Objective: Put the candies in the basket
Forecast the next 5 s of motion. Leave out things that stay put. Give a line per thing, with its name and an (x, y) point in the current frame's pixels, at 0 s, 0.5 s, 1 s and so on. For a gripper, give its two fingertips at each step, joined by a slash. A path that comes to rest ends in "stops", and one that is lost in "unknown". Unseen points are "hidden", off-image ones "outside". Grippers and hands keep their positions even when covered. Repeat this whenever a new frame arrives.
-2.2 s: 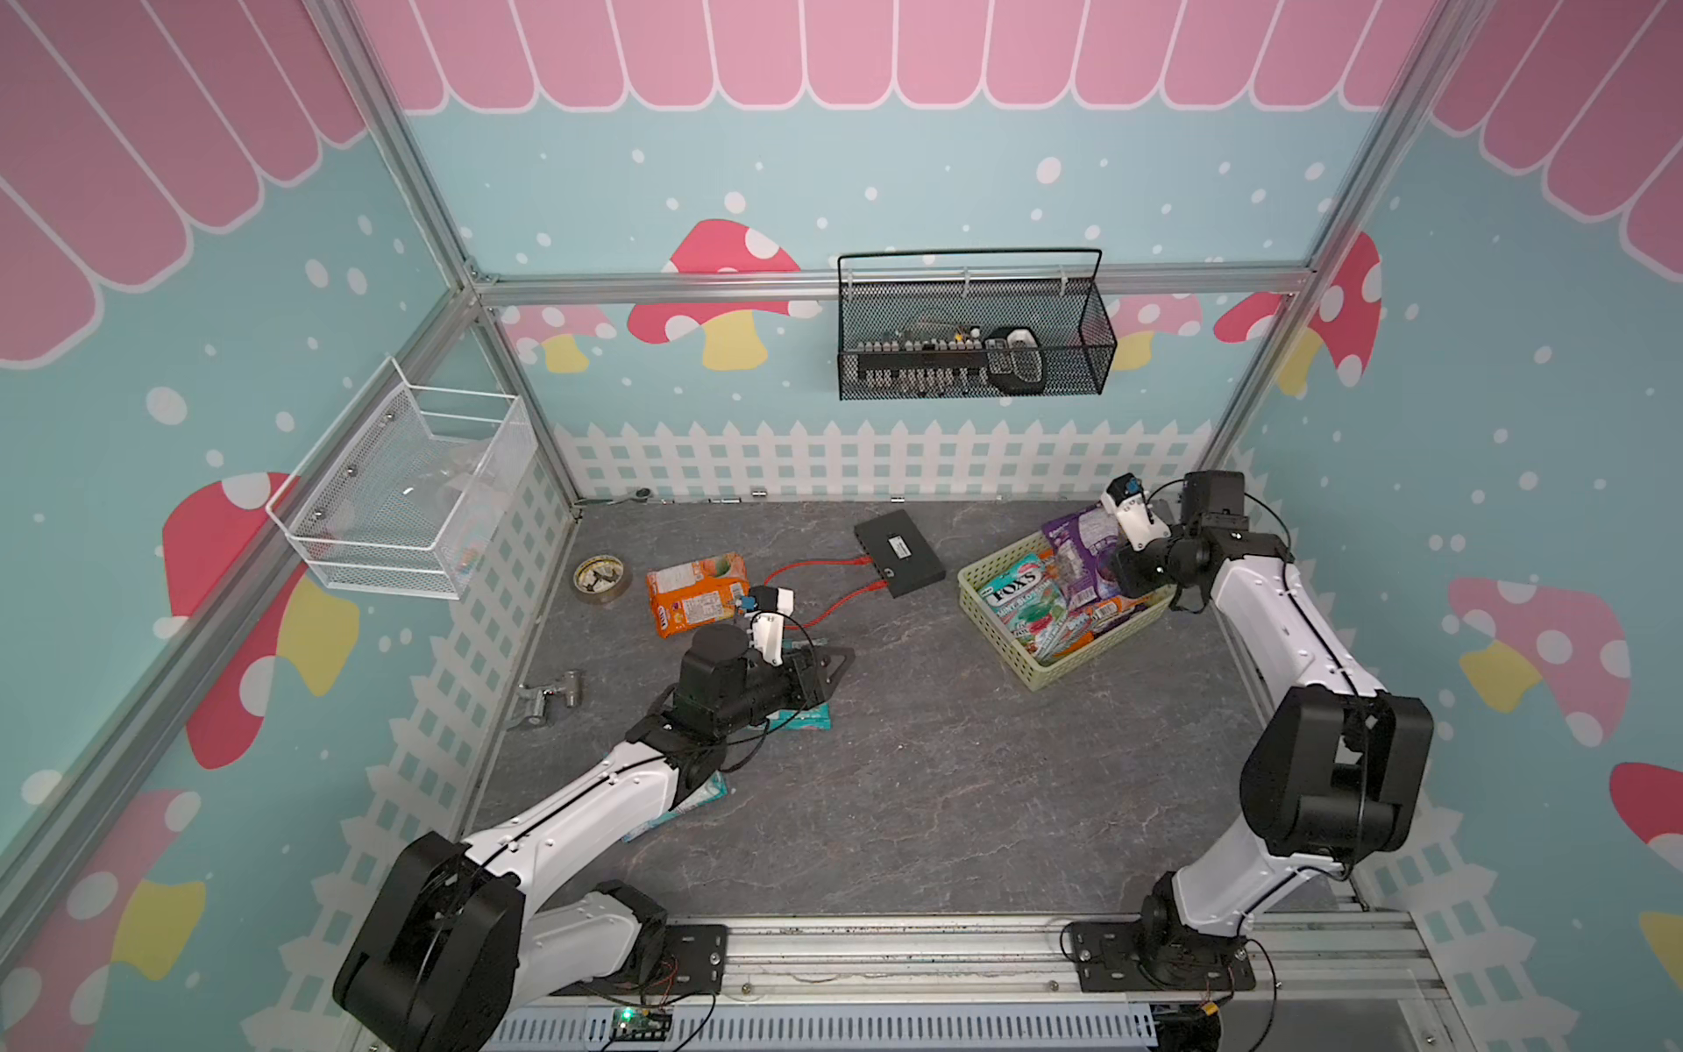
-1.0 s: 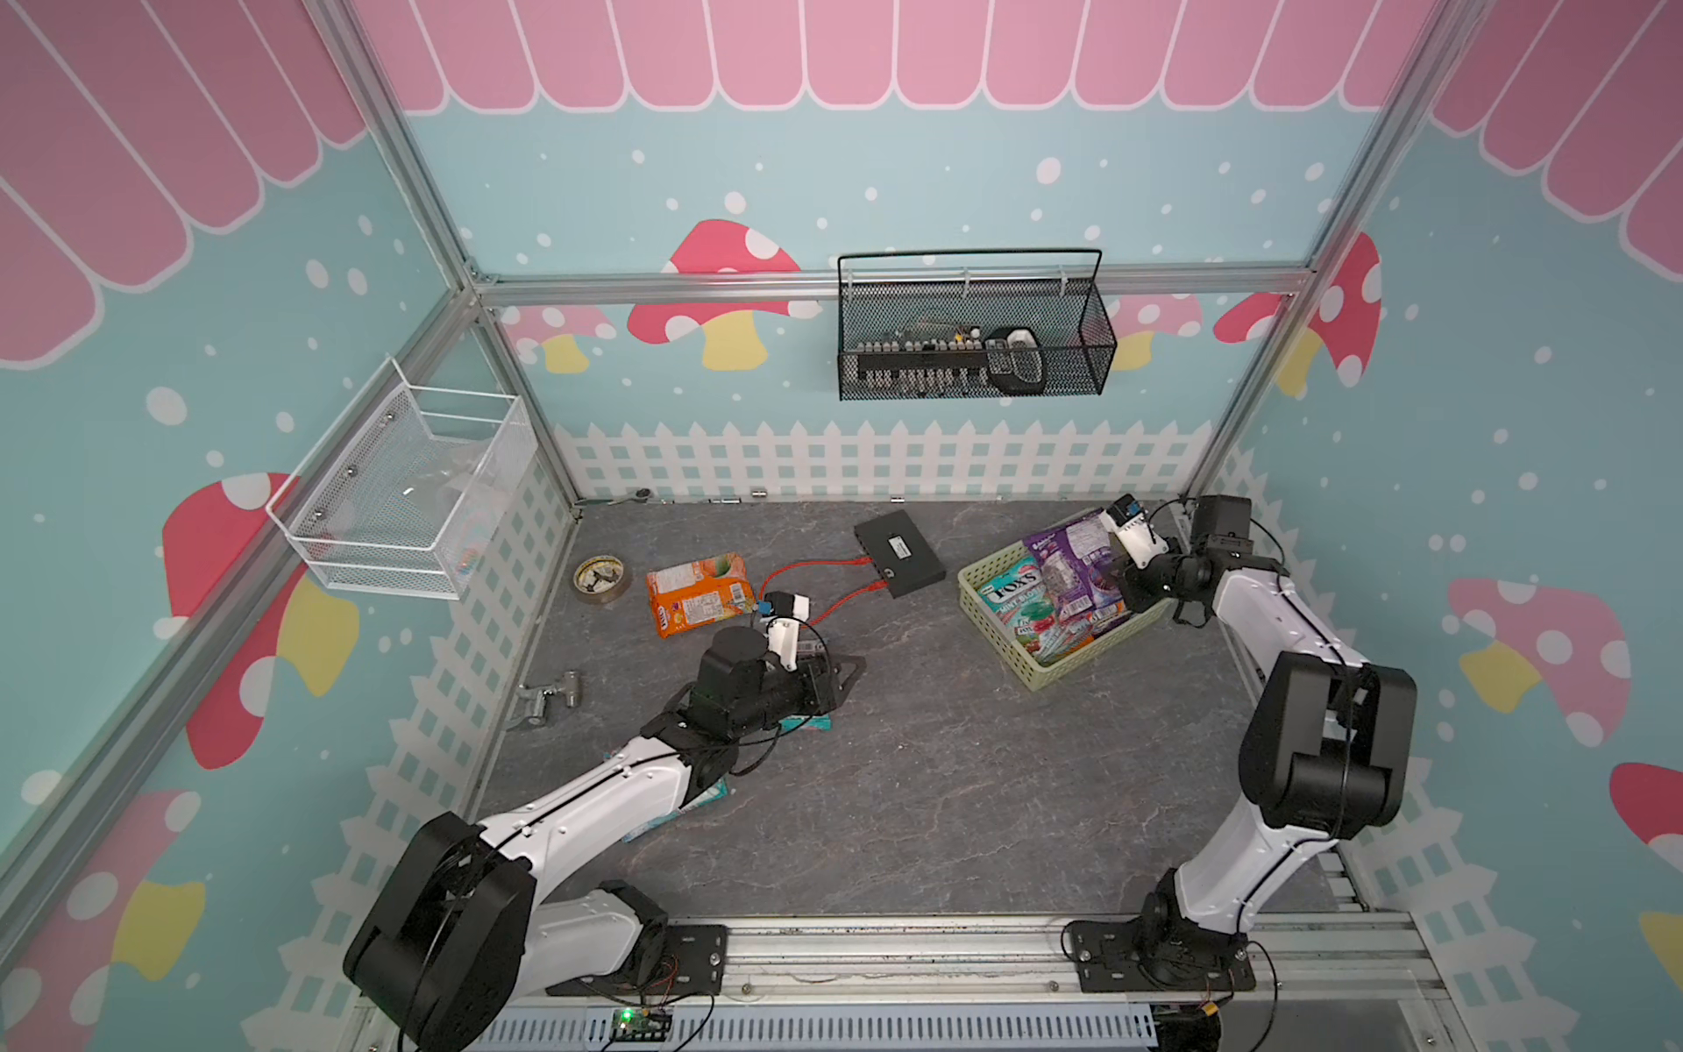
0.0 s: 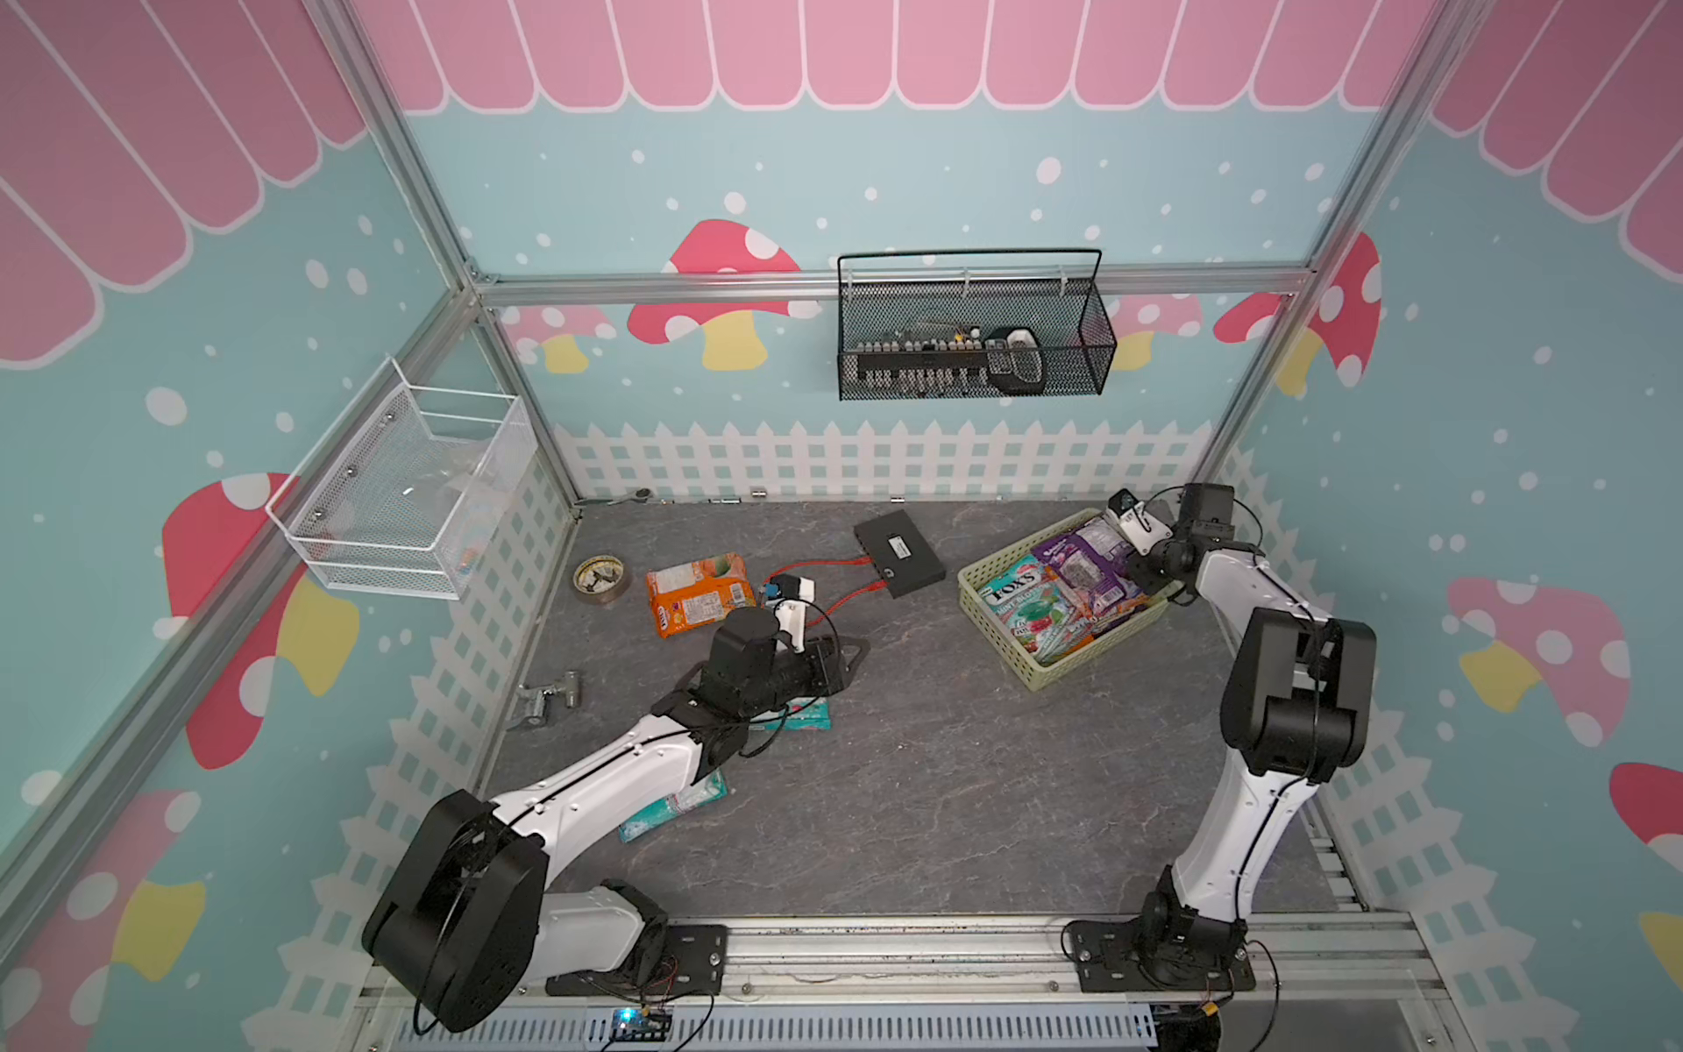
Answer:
teal candy bag: (781, 684) (781, 684) (781, 684) (782, 684) (784, 683) (787, 681) (809, 662) (888, 620) (985, 590) (1038, 586) (1034, 601)
robot's left gripper: (842, 648)/(867, 646) (792, 646)/(818, 638) (743, 668)/(760, 658) (751, 687)/(768, 677) (755, 694)/(773, 684) (757, 694)/(775, 683) (772, 681)/(793, 669) (795, 658)/(826, 651) stops
robot's right gripper: (1128, 563)/(1148, 549) (1098, 556)/(1128, 547) (996, 590)/(1025, 593) (857, 673)/(887, 670) (811, 690)/(836, 687) (811, 677)/(816, 677) (825, 666)/(827, 665) (893, 623)/(895, 622) (1019, 565)/(1020, 564) (1052, 586)/(1053, 585) (1041, 594)/(1054, 584)

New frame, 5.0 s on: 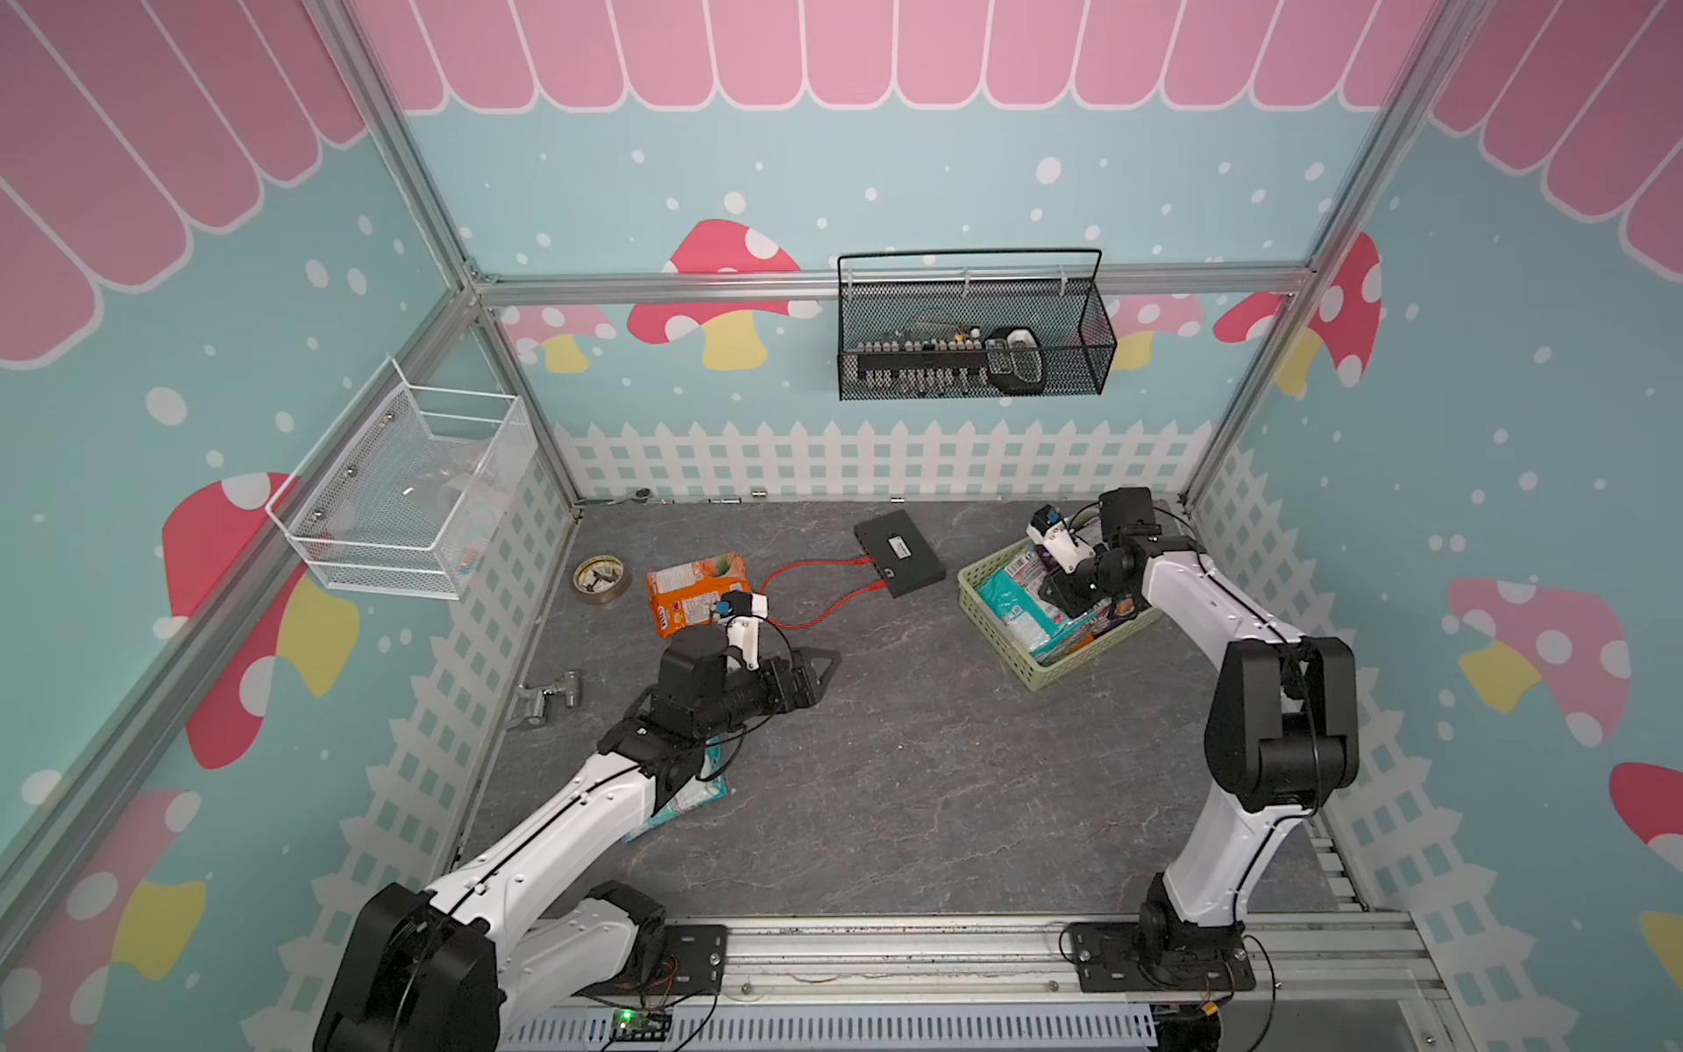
teal candy bag: (668, 786) (668, 786) (670, 783) (673, 779) (675, 777) (680, 773) (686, 768) (724, 766) (794, 735) (810, 723) (807, 723)
robot's left gripper: (789, 665)/(838, 658) (774, 662)/(826, 651) (701, 675)/(755, 641) (632, 746)/(672, 688) (645, 763)/(682, 705) (657, 760)/(689, 700) (659, 754)/(691, 695) (656, 705)/(700, 656) (734, 705)/(772, 685) (749, 722)/(782, 706) (761, 726)/(792, 711)
robot's right gripper: (1041, 595)/(1056, 584) (1049, 592)/(1067, 584) (1051, 590)/(1075, 584) (946, 606)/(970, 603) (794, 741)/(816, 731) (714, 780)/(735, 766) (717, 784)/(733, 775) (783, 760)/(784, 760) (844, 693)/(852, 685) (849, 718)/(870, 712) (831, 719)/(852, 719)

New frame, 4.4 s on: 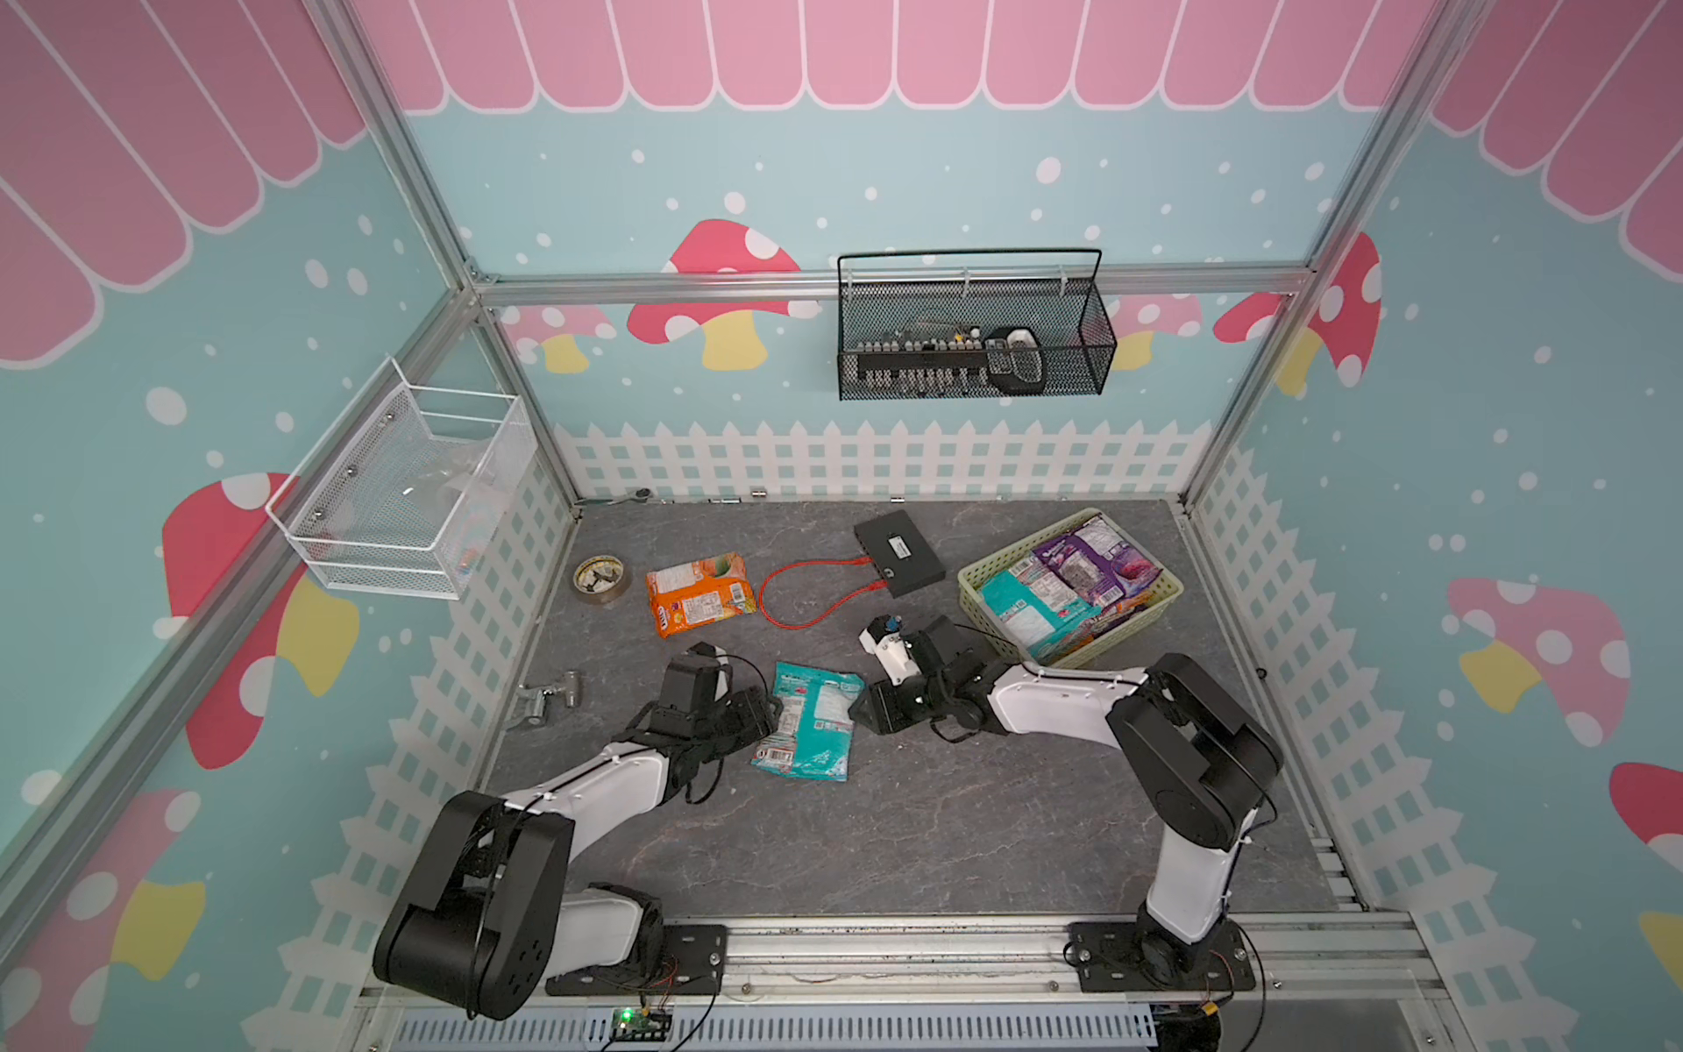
teal candy bag: (810, 723) (808, 723) (806, 723) (807, 720) (850, 666) (988, 567) (1058, 565) (1075, 569) (1087, 562) stops
robot's left gripper: (748, 721)/(781, 705) (758, 725)/(790, 710) (766, 730)/(796, 716) (769, 735)/(799, 719) (757, 688)/(800, 671) (775, 673)/(823, 668) (783, 666)/(833, 662) (785, 668)/(835, 664) (783, 667)/(834, 663) (784, 664)/(834, 660) (768, 654)/(820, 642)
robot's right gripper: (850, 713)/(871, 705) (831, 721)/(852, 720) (833, 716)/(855, 719) (835, 715)/(837, 715) (864, 657)/(865, 657) (1006, 548)/(1008, 547) (1084, 570)/(1086, 570) (1112, 560)/(1114, 559) (1121, 553)/(1122, 552) (1121, 555)/(1122, 554) (1119, 545)/(1140, 525)

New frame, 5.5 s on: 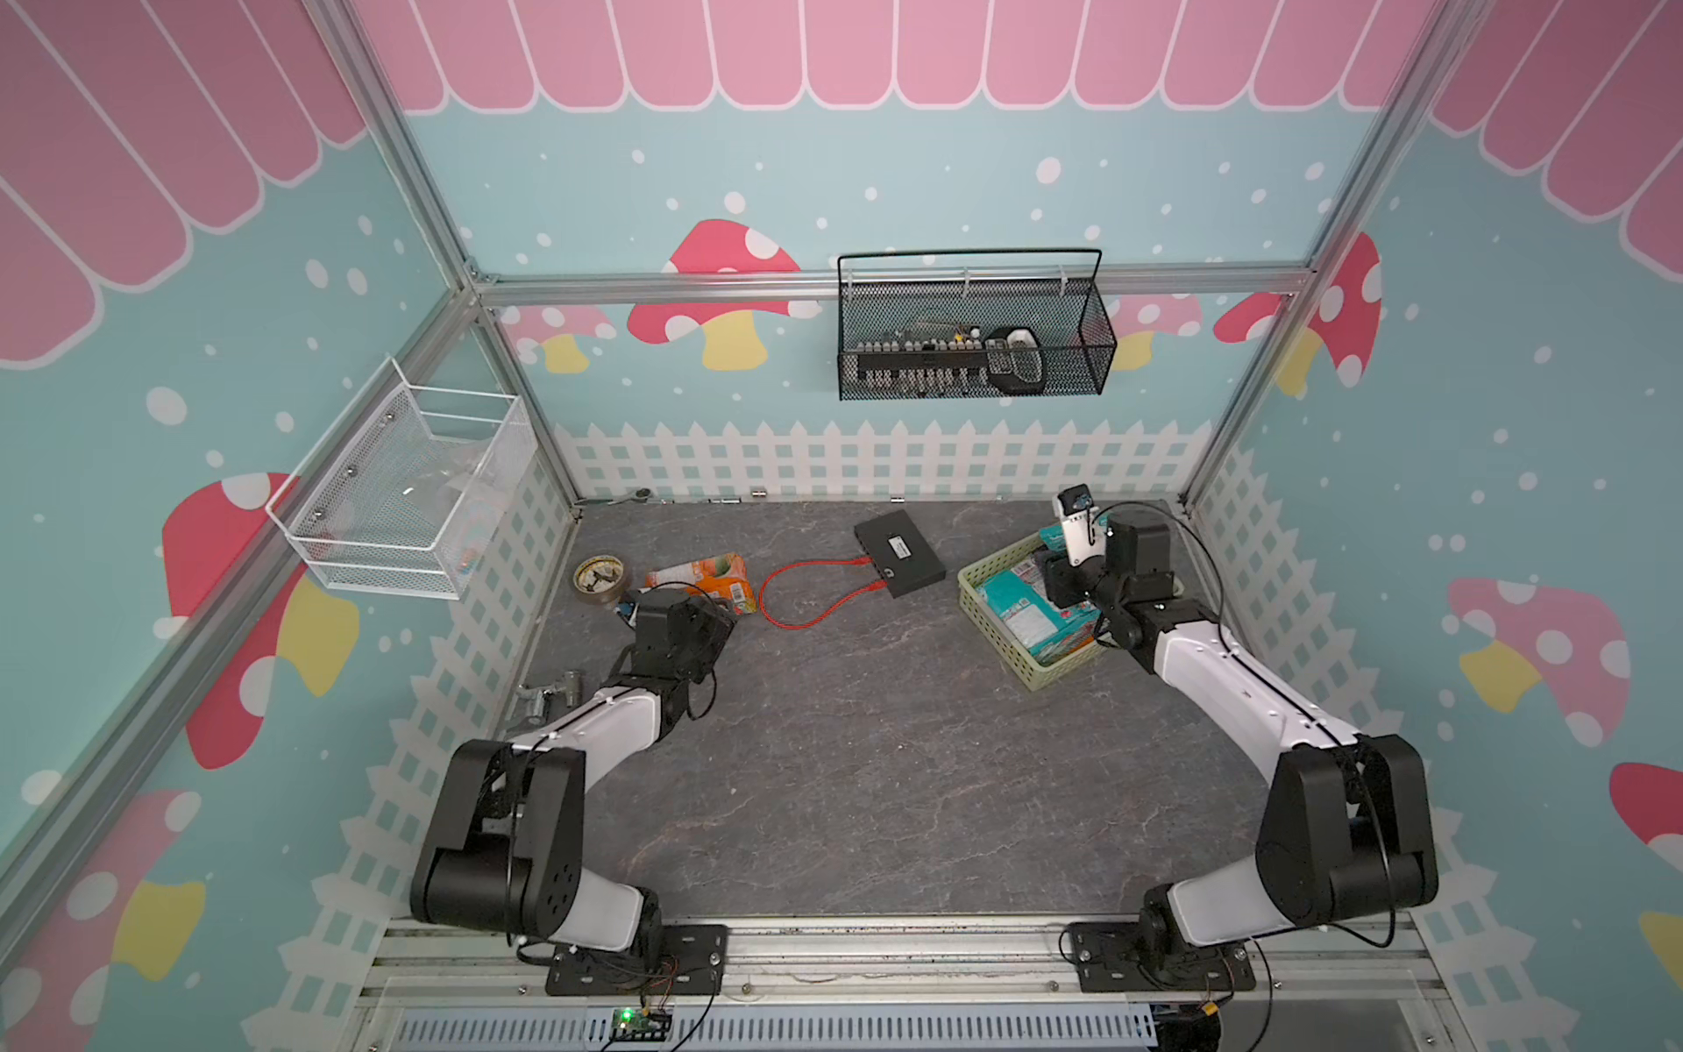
orange candy bag: (699, 594) (699, 594) (698, 594) (708, 615) (736, 668) (763, 720) (766, 736) (766, 734) (771, 730) (795, 721) (904, 645)
robot's left gripper: (712, 630)/(727, 601) (697, 604)/(703, 579) (691, 627)/(698, 598) (687, 620)/(688, 617) (685, 652)/(686, 650) (787, 765)/(789, 763) (746, 704)/(767, 681) (715, 732)/(733, 710) (723, 739)/(740, 718) (738, 739)/(759, 714) (742, 667)/(795, 644)
robot's right gripper: (1037, 556)/(1074, 544) (972, 570)/(1009, 554) (965, 569)/(1003, 552) (964, 569)/(1002, 553) (941, 592)/(977, 575) (892, 651)/(919, 635) (846, 739)/(873, 740) (792, 735)/(817, 746) (804, 723)/(808, 725) (826, 709)/(827, 709) (917, 621)/(918, 620)

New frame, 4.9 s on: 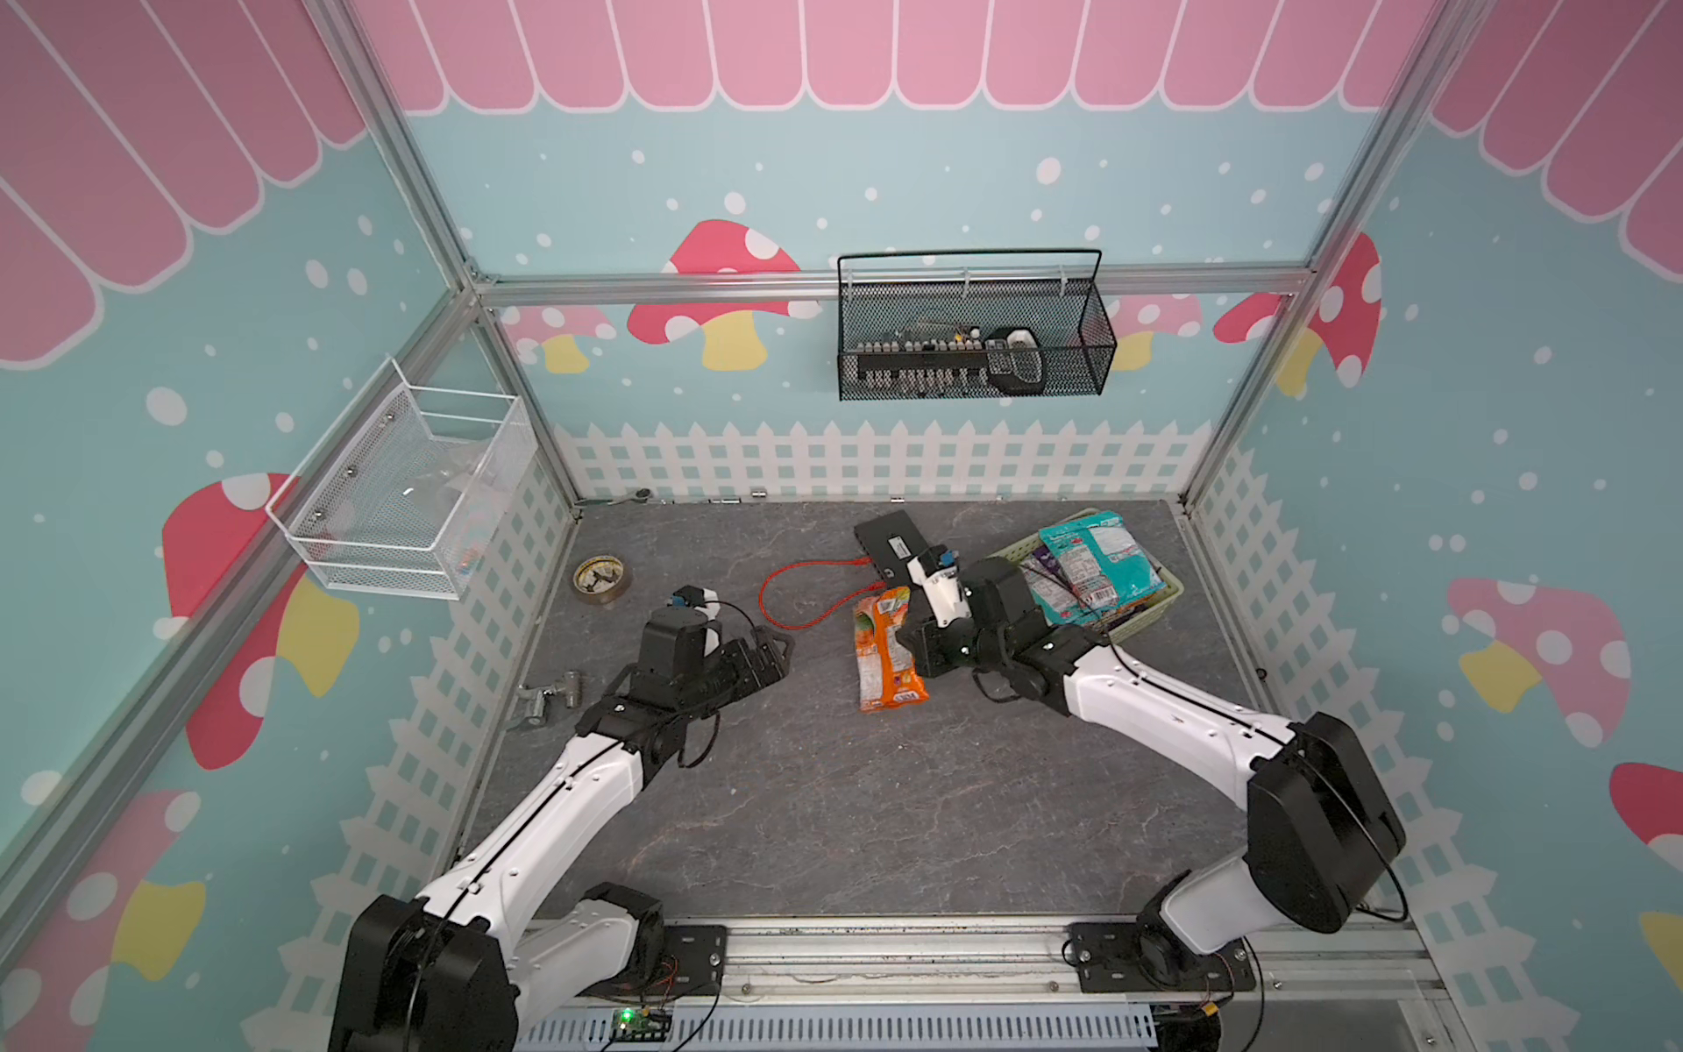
orange candy bag: (889, 650) (999, 613) (1044, 602) stops
robot's left gripper: (739, 667)/(791, 642) (752, 666)/(806, 648) (753, 661)/(807, 644) (755, 661)/(809, 644) (766, 626)/(820, 617) (736, 623)/(802, 633) (656, 647)/(726, 646) (662, 634)/(727, 638) (660, 618)/(725, 621) stops
robot's right gripper: (898, 634)/(899, 634) (1017, 586)/(1018, 585) (1069, 567)/(1071, 566) (1063, 566)/(1069, 563) (1054, 556)/(1119, 539) (1060, 649)/(1127, 638) (1074, 665)/(1144, 654) (1073, 645)/(1138, 632) (1086, 636)/(1155, 631) stops

